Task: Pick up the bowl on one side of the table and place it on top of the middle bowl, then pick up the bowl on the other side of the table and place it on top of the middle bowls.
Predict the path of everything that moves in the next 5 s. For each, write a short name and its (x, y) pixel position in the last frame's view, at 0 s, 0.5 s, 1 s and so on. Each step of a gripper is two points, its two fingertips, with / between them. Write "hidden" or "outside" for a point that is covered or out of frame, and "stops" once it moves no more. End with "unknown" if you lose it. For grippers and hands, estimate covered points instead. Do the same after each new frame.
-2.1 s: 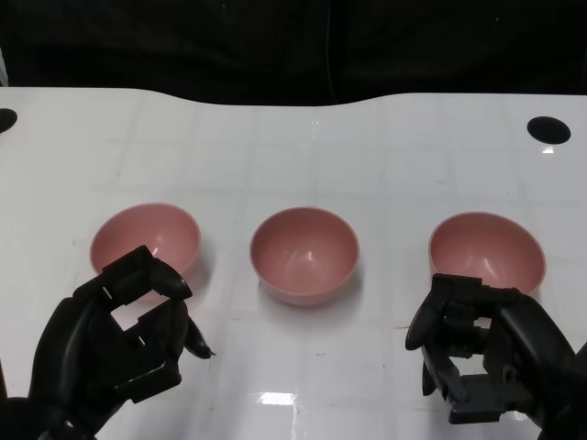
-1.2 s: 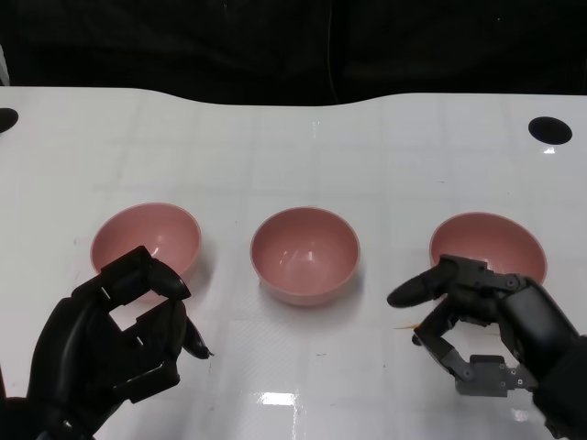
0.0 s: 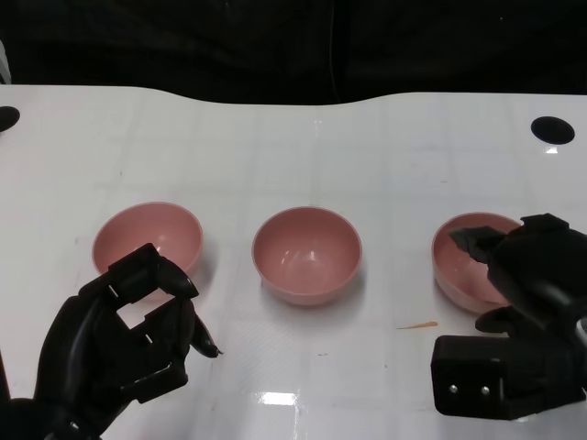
pink bowl: (487, 262) (484, 257) (463, 203) (411, 187) (343, 217) (299, 252) (296, 253) (300, 245) stops
left gripper: (185, 299)/(197, 294) (188, 301)/(200, 297) (190, 303)/(202, 299) (194, 304)/(206, 300) (199, 303)/(211, 299) (205, 302)/(218, 299) (206, 302)/(219, 298) (201, 302)/(214, 298) (195, 302)/(208, 299) (187, 295)/(204, 290) (213, 301)/(203, 212)
right gripper: (475, 324)/(450, 234) (463, 316)/(448, 259) (435, 260)/(432, 221) (388, 244)/(386, 207) (334, 273)/(326, 235) (302, 308)/(283, 270) (290, 308)/(257, 261) (300, 309)/(264, 242) (345, 329)/(306, 243) (385, 350)/(351, 301) (431, 339)/(402, 337)

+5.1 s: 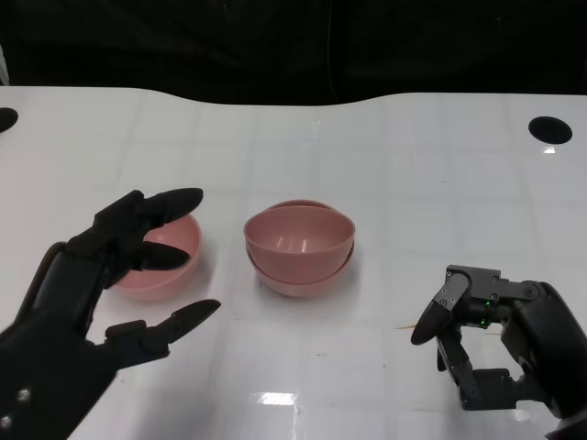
pink bowl: (299, 245) (299, 245) (299, 245) (299, 245) (299, 245) (301, 243) (309, 235) (301, 238) (300, 240) (298, 242) (295, 242)
pink bowl: (146, 252) (146, 252) (146, 252) (137, 254) (155, 205) (204, 168) (313, 215) (304, 225) (300, 233) (294, 234) (291, 234)
left gripper: (220, 303)/(203, 192) (183, 300)/(188, 187) (161, 314)/(173, 238) (161, 307)/(167, 271) (182, 265)/(190, 234) (216, 218)/(229, 190) (277, 201)/(293, 188) (277, 242)/(293, 235) (274, 252)/(303, 222) (259, 292)/(284, 238) (237, 318)/(253, 279)
right gripper: (440, 335)/(413, 343) (443, 337)/(426, 350) (439, 338)/(422, 349) (435, 341)/(418, 352) (434, 345)/(416, 356) (432, 349)/(415, 360) (428, 357)/(410, 368) (426, 358)/(408, 369) (426, 359)/(409, 370) (423, 360)/(402, 369) (414, 363)/(395, 368)

